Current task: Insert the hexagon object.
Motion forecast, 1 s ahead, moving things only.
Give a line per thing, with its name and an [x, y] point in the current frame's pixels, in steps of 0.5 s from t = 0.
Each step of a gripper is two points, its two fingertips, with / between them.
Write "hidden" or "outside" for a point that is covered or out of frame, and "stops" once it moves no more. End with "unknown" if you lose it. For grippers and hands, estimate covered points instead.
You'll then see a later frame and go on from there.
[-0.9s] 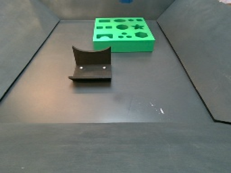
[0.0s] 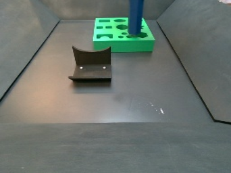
blue hexagonal peg: [136, 16] [144, 18] [140, 18]
robot gripper: outside [138, 2]/[154, 4] [133, 8]/[148, 11]

